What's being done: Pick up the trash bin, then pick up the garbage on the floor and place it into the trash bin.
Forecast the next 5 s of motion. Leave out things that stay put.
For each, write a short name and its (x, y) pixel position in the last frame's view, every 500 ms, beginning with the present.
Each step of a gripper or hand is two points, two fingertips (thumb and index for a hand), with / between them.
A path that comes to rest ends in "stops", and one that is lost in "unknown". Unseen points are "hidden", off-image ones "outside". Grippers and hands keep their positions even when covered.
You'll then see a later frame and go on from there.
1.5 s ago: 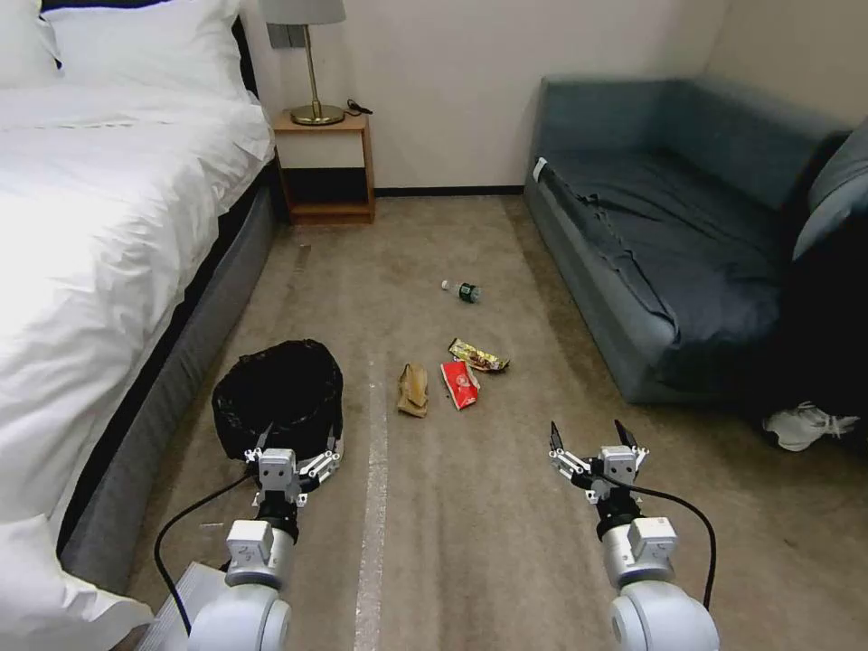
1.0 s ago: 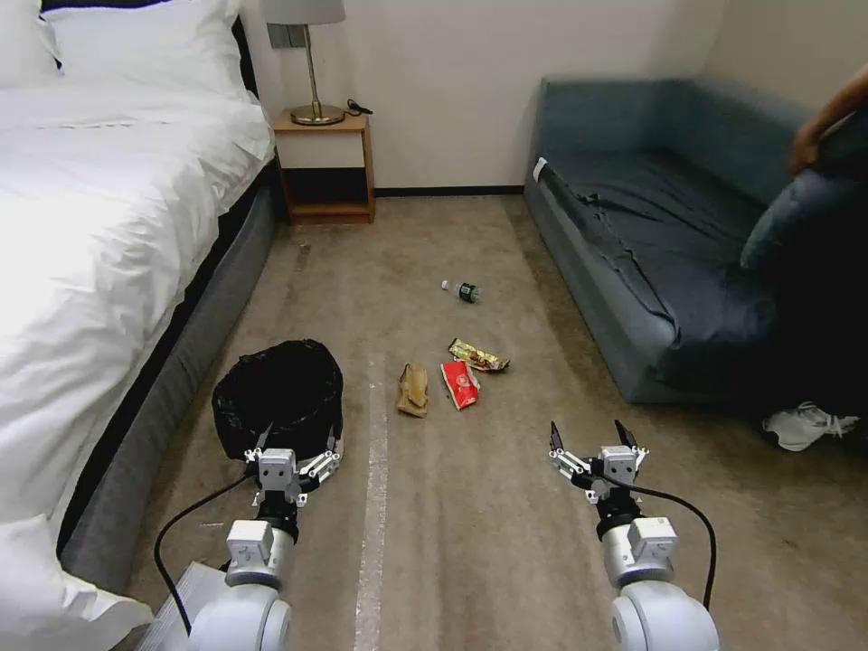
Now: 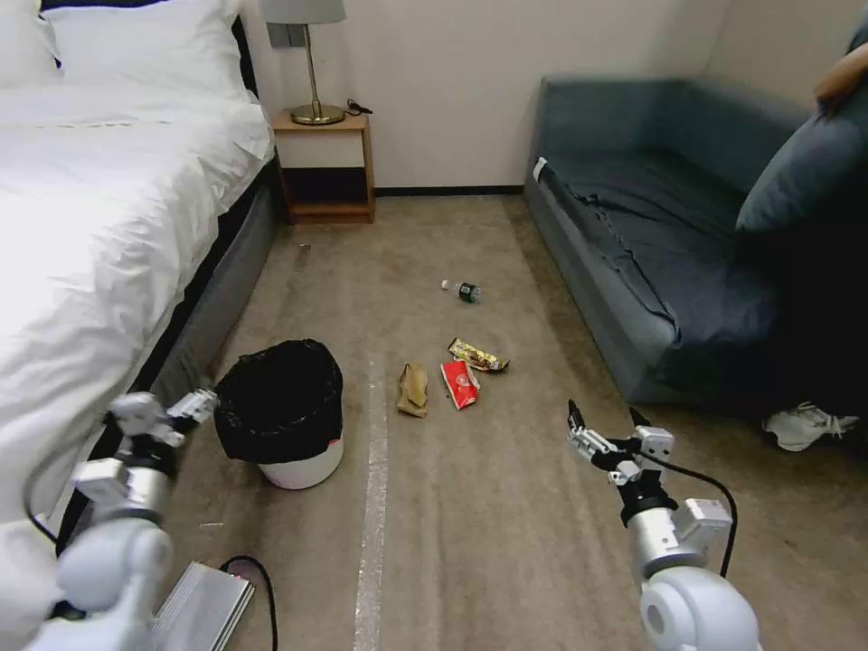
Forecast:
white trash bin with black liner: (281, 412) (281, 412) (281, 412) (281, 412) (281, 412) (281, 412) (281, 412) (281, 412) (280, 412) (283, 402) (283, 378)
blue-gray cushion: (834, 149) (793, 148) (753, 146) (754, 150) (765, 151) (779, 151) (816, 144) (806, 149) stops
human hand: (826, 99)/(819, 111) (787, 124)/(774, 137) (749, 149)/(730, 163) (792, 192)/(787, 206) (773, 201)/(767, 215) (739, 202)/(728, 217) (764, 207)/(759, 222) (822, 251)/(812, 269) outside outside outside
robot's left gripper: (149, 385)/(214, 376) (84, 314)/(153, 304) (101, 330)/(170, 322) (115, 343)/(177, 330) (142, 356)/(199, 343) (187, 350)/(239, 342) (197, 380)/(245, 373) (213, 397)/(251, 392) (218, 406)/(231, 404) (227, 391)/(230, 391) (234, 360)/(236, 360)
robot's right gripper: (630, 411)/(570, 405) (630, 403)/(575, 393) (634, 365)/(577, 371) (642, 367)/(585, 373) (635, 374)/(579, 379) (640, 380)/(584, 383) (649, 381)/(593, 381) (652, 378)/(596, 377) (654, 377)/(598, 376) (654, 381)/(599, 379) (635, 384)/(582, 386)

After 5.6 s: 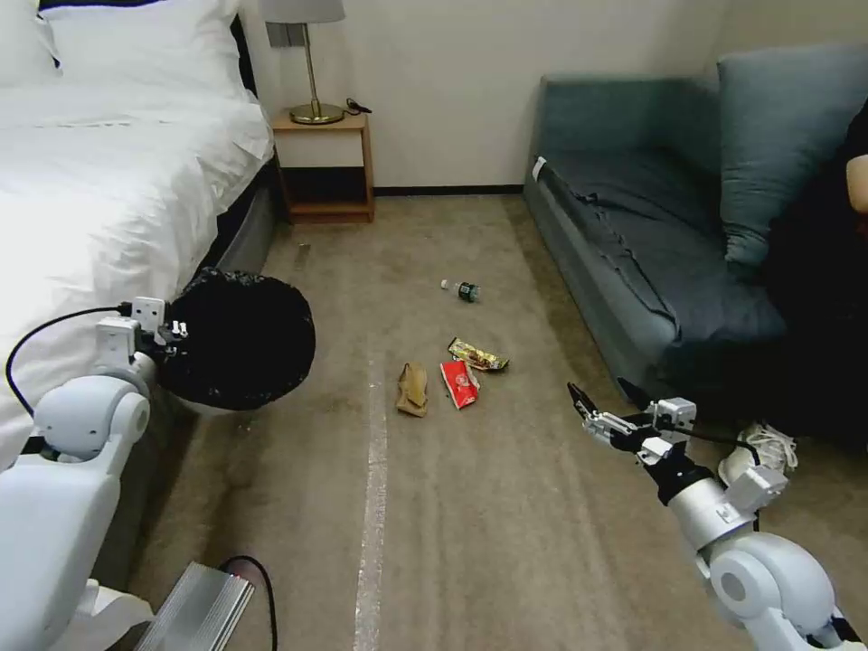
white trash bin with black liner: (235, 340) (222, 324) (222, 327) (222, 330) (221, 334) (224, 334) (227, 334) (229, 335) (230, 336) (226, 339) (219, 343)
brown paper bag: (414, 391) (414, 391) (413, 400) (412, 409) (411, 418) (411, 433) (410, 450) (409, 475) (407, 502) (406, 527) (405, 552)
red snack wrapper: (460, 384) (460, 384) (461, 392) (462, 401) (462, 410) (463, 425) (465, 442) (466, 466) (468, 492) (470, 517) (471, 541)
gold snack wrapper: (479, 357) (479, 357) (480, 364) (481, 372) (481, 380) (483, 392) (485, 407) (487, 427) (490, 449) (492, 470) (495, 489)
blue-gray cushion: (807, 153) (804, 155) (811, 158) (817, 162) (823, 165) (834, 173) (846, 182) (858, 196) (865, 211) (866, 223) (866, 234)
robot's left gripper: (177, 314)/(180, 315) (162, 295)/(165, 295) (158, 296)/(161, 297) (158, 302)/(161, 302) (160, 305)/(163, 306) (167, 303)/(170, 304) (170, 306)/(173, 307) (171, 305)/(173, 305) (176, 309)/(179, 310) (176, 308)/(178, 309) (165, 313)/(168, 314)
robot's right gripper: (619, 381)/(571, 387) (588, 395)/(546, 408) (590, 393)/(547, 406) (584, 398)/(540, 412) (578, 399)/(536, 413) (577, 401)/(535, 414) (571, 403)/(529, 416) (572, 403)/(530, 416) (573, 403)/(530, 417) (570, 406)/(527, 419) (556, 413)/(513, 427)

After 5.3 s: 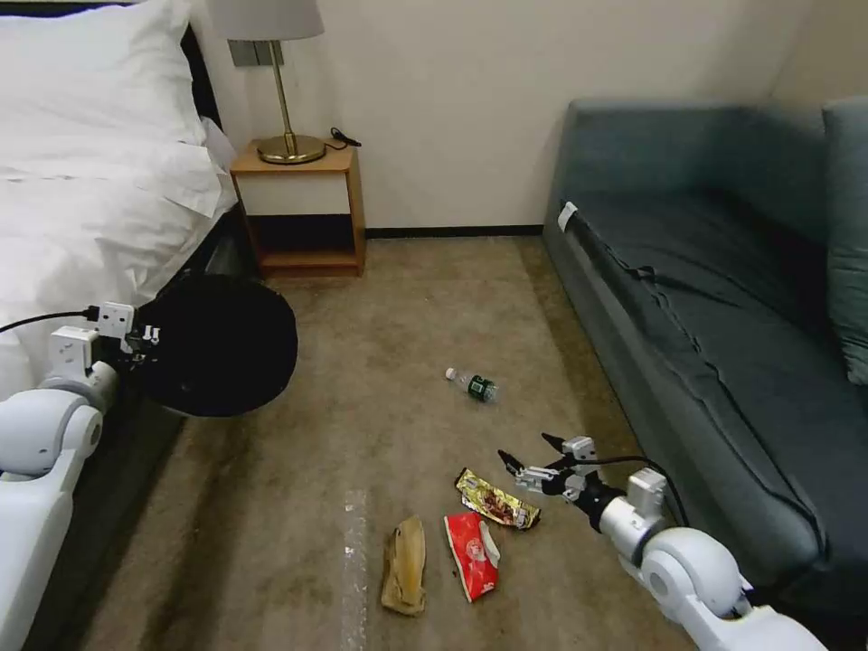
white trash bin with black liner: (214, 346) (216, 356) (223, 366) (231, 374) (235, 375) (236, 376) (236, 374) (235, 371) (242, 371) (263, 368) (291, 370)
brown paper bag: (404, 567) (404, 567) (404, 567) (404, 567) (404, 567) (411, 568) (414, 568) (438, 529) (468, 439) (451, 371) (366, 325)
robot's left gripper: (155, 317)/(158, 317) (160, 329)/(163, 330) (174, 352)/(177, 352) (175, 353)/(178, 353) (182, 354)/(185, 354) (183, 354)/(186, 355) (181, 352)/(184, 352) (177, 349)/(180, 350) (191, 349)/(194, 349) (217, 348)/(219, 348) (243, 347)/(246, 347)
robot's right gripper: (543, 437)/(500, 454) (508, 474)/(467, 489) (459, 493)/(422, 513) (444, 512)/(408, 535) (418, 534)/(380, 560) (422, 552)/(387, 580) (415, 554)/(402, 565) (426, 523)/(426, 523) (466, 427)/(466, 428) (446, 356)/(446, 356) (350, 309)/(349, 310)

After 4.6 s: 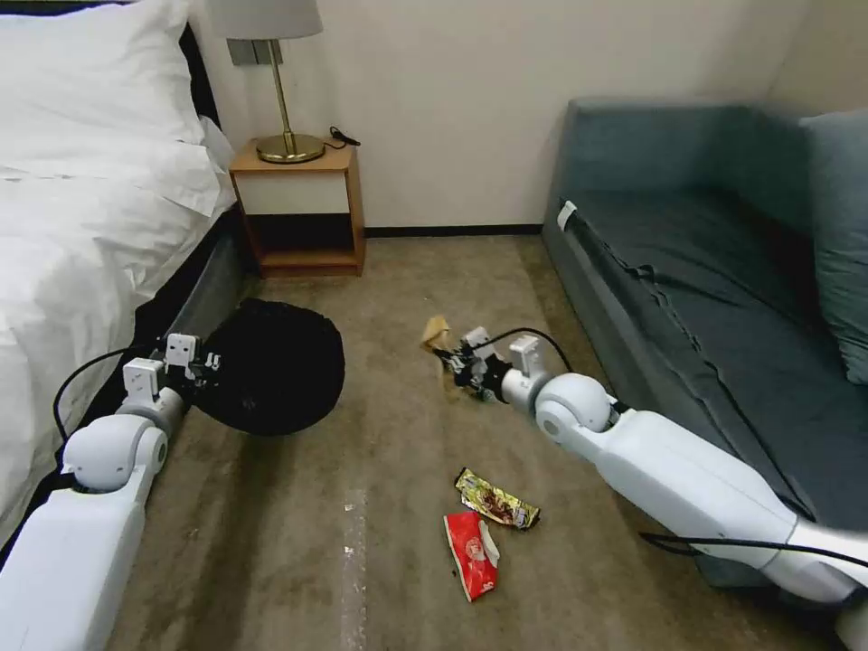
white trash bin with black liner: (267, 368) (297, 370) (323, 378) (324, 384) (323, 382) (313, 381) (308, 376) (304, 373) (300, 387) (297, 401) (297, 412)
brown paper bag: (445, 359) (346, 316) (319, 325) (323, 340) (312, 415) (306, 416) (302, 410) (297, 403) (294, 416) (290, 429) (291, 439)
robot's left gripper: (219, 344)/(221, 345) (251, 348)/(254, 349) (277, 356)/(279, 356) (279, 360)/(281, 360) (275, 359)/(277, 359) (265, 359)/(267, 359) (259, 353)/(261, 353) (252, 348)/(255, 348) (245, 358)/(247, 359) (245, 376)/(247, 377) (248, 387)/(251, 388)
robot's right gripper: (435, 351)/(434, 352) (339, 310)/(338, 310) (315, 319)/(315, 319) (330, 339)/(315, 348) (350, 336)/(312, 361) (406, 319)/(365, 344) (509, 392)/(469, 414) (522, 464)/(483, 488) (513, 496)/(475, 523) (507, 513)/(472, 541) (506, 515)/(471, 542)

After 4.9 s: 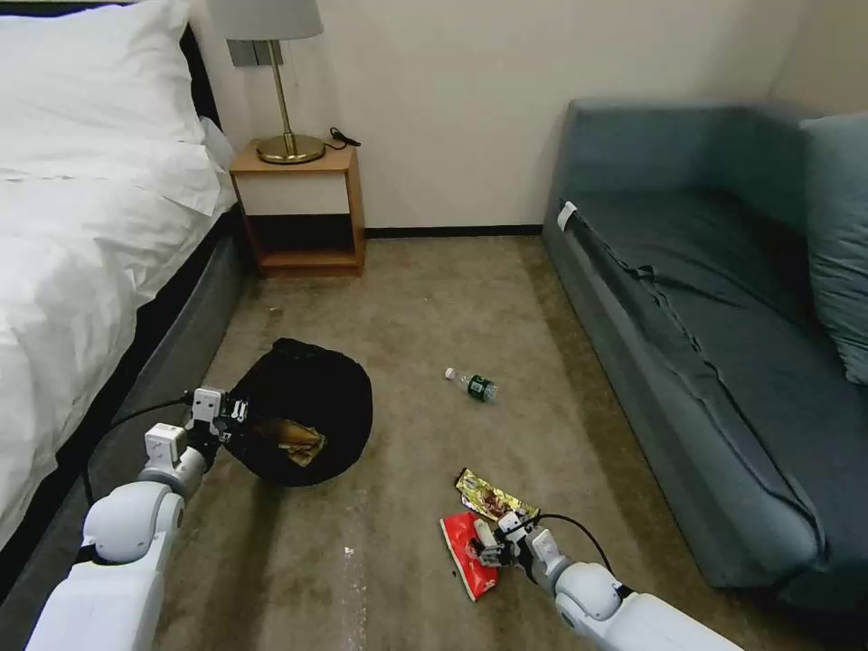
white trash bin with black liner: (297, 412) (298, 411) (300, 410) (299, 412) (305, 416) (314, 416) (323, 414) (331, 413) (331, 413) (323, 415) (321, 425)
brown paper bag: (290, 439) (292, 437) (293, 435) (292, 439) (298, 444) (307, 444) (317, 441) (326, 439) (327, 437) (319, 439) (316, 450)
red snack wrapper: (471, 555) (469, 556) (476, 545) (478, 486) (465, 399) (426, 350) (360, 364) (333, 391) (331, 405) (328, 419) (343, 414)
robot's left gripper: (247, 387)/(250, 387) (249, 385)/(252, 386) (251, 384)/(253, 384) (250, 388)/(252, 388) (257, 392)/(259, 393) (262, 394)/(264, 395) (271, 392)/(273, 392) (282, 391)/(284, 391) (282, 389)/(284, 389) (278, 394)/(280, 394) (274, 400)/(277, 401)
robot's right gripper: (508, 514)/(473, 542) (496, 520)/(470, 542) (484, 525)/(478, 530) (482, 474)/(482, 474) (480, 360)/(480, 360) (455, 308)/(455, 308) (359, 345)/(359, 345) (333, 373)/(333, 373) (353, 381)/(338, 392) (359, 377)/(322, 407) (374, 363)/(341, 401)

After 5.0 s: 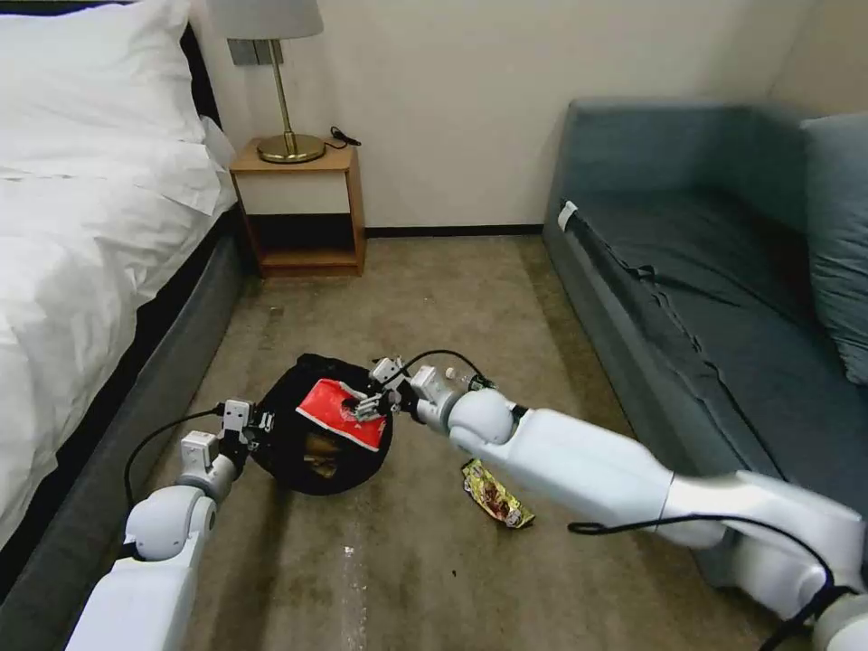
white trash bin with black liner: (321, 425) (327, 427) (338, 430) (340, 428) (325, 421) (311, 414) (286, 407) (268, 407) (267, 422) (264, 442) (267, 452)
brown paper bag: (316, 450) (322, 453) hidden hidden hidden (305, 430) (289, 423) (276, 421) (275, 432) (271, 451) (275, 460)
red snack wrapper: (343, 414) (347, 428) (359, 430) (363, 423) (350, 417) (336, 411) (315, 402) (301, 400) (301, 412) (296, 429) (300, 437)
robot's left gripper: (274, 400)/(277, 401) (280, 404)/(283, 404) (297, 413)/(298, 413) (294, 407)/(295, 408) (261, 382)/(262, 382) (263, 388)/(264, 388) (244, 390)/(245, 390) (212, 387)/(213, 387) (217, 398)/(217, 398) (207, 424)/(208, 424) (219, 431)/(220, 431)
robot's right gripper: (374, 363)/(341, 401) (366, 387)/(346, 433) (363, 361)/(358, 410) (357, 340)/(352, 388) (332, 317)/(325, 366) (327, 336)/(327, 387) (325, 302)/(320, 353) (407, 297)/(381, 335) (460, 366)/(433, 399) (454, 431)/(429, 464) (471, 441)/(446, 473)

